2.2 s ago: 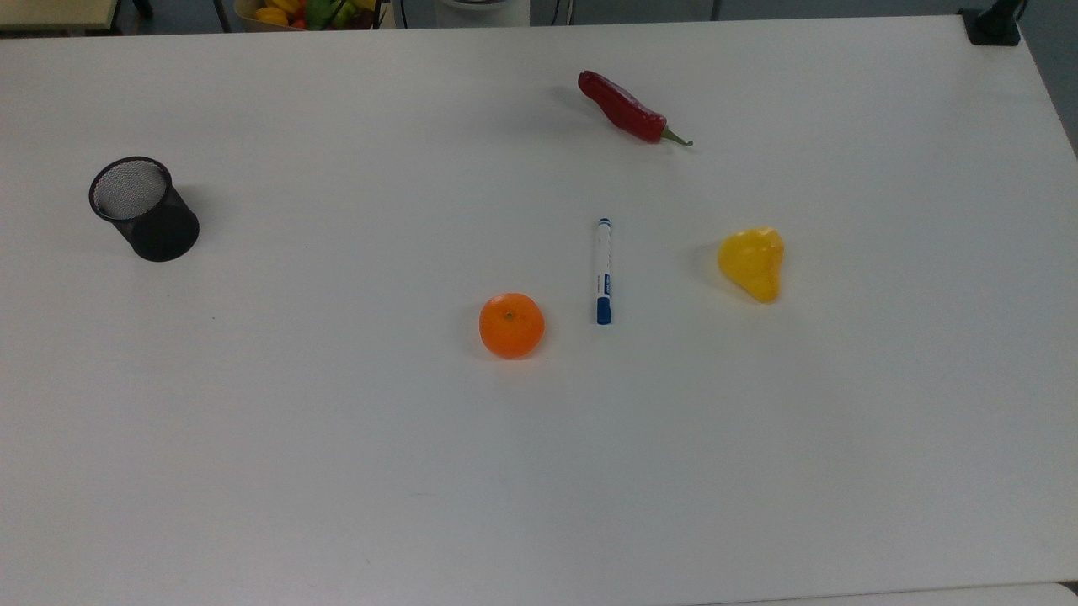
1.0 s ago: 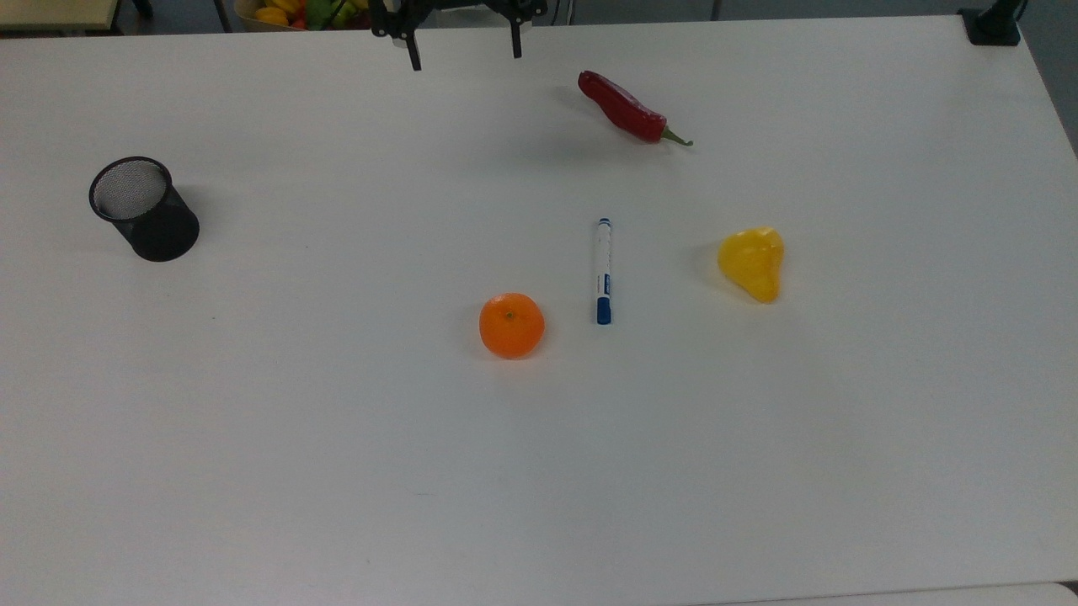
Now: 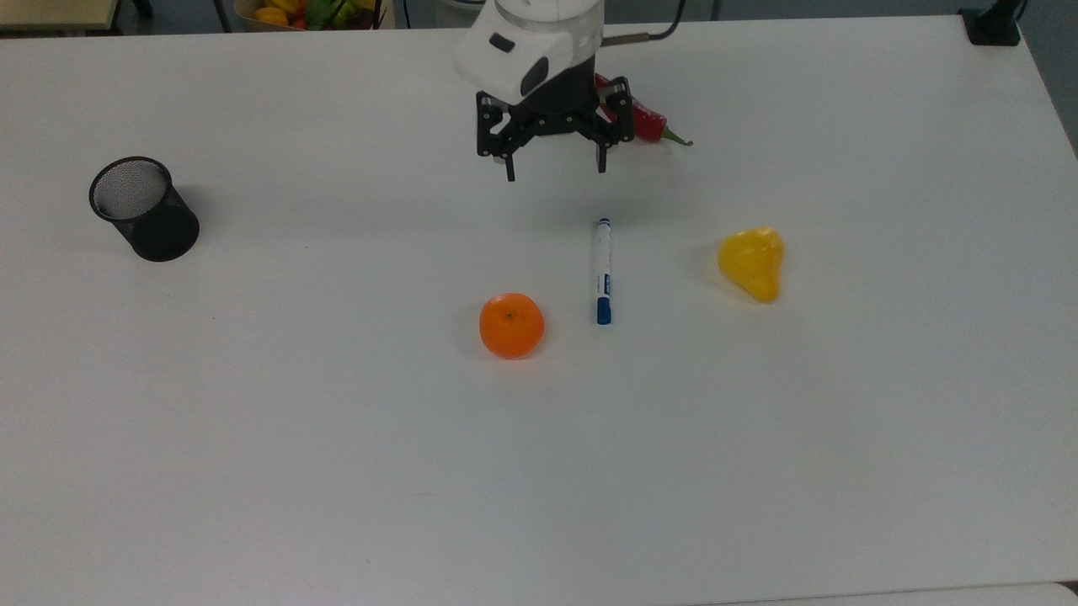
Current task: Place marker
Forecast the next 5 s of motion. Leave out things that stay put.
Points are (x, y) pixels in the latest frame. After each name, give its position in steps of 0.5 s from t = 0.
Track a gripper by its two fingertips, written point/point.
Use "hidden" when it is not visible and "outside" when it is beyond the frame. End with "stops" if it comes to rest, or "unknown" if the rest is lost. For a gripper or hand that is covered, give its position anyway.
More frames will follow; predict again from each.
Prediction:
white marker with blue cap: (603, 271) (603, 271) (603, 271) (603, 271) (601, 271) (594, 271) (587, 253) (563, 182) (506, 62) (461, 24) (367, 25)
gripper: (515, 178)/(598, 171) (548, 230)/(622, 228) (562, 269)/(625, 272) (570, 281)/(626, 284) (576, 287)/(616, 288) (590, 289)/(602, 290) (582, 284)/(594, 285) (554, 203)/(569, 204) (499, 82)/(515, 82) (454, 47)/(471, 47) (365, 48)/(381, 49)

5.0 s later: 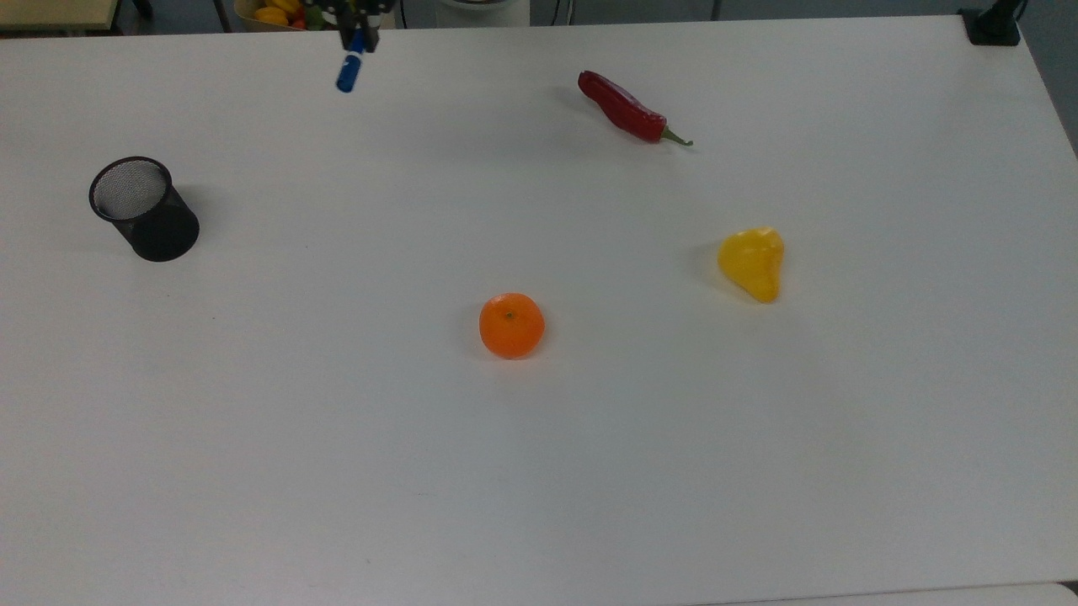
white marker with blue cap: (362, 25) (199, 60) (91, 131) (68, 164) (80, 175) (96, 183) (115, 197) (131, 207) stops
gripper: (355, 48)/(371, 50) (184, 68)/(199, 72) (73, 139)/(86, 145) (47, 173)/(59, 180) (60, 179)/(72, 186) (81, 191)/(93, 198) (84, 195)/(101, 204) (68, 180)/(120, 209) (39, 158)/(110, 197) (27, 76)/(101, 111) outside/(174, 16)

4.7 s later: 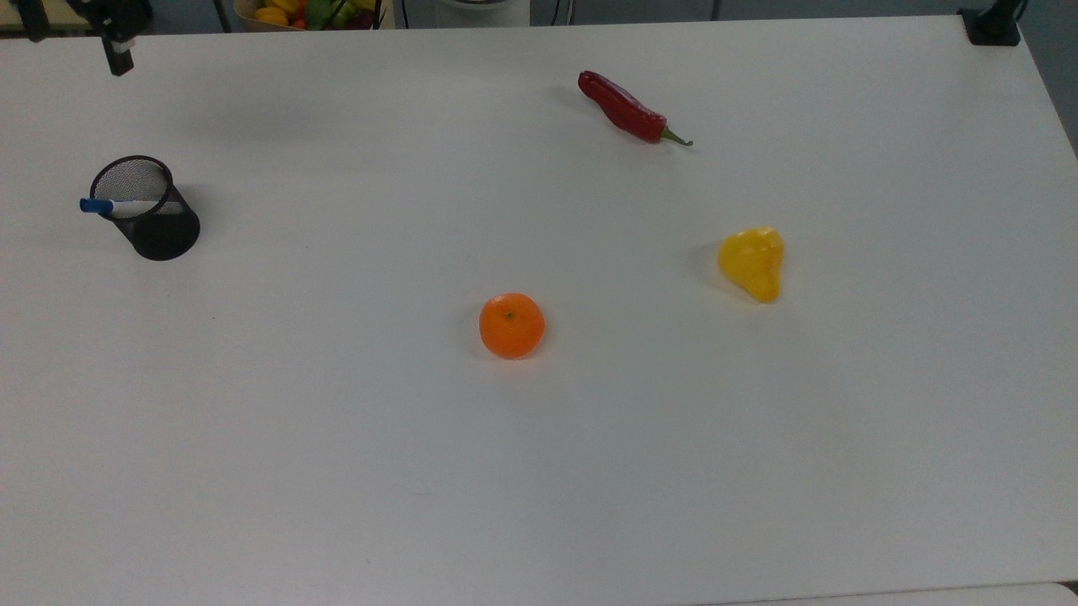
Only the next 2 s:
gripper: (38, 46)/(114, 78) outside outside (368, 23)/(463, 21) (335, 43)/(430, 34)

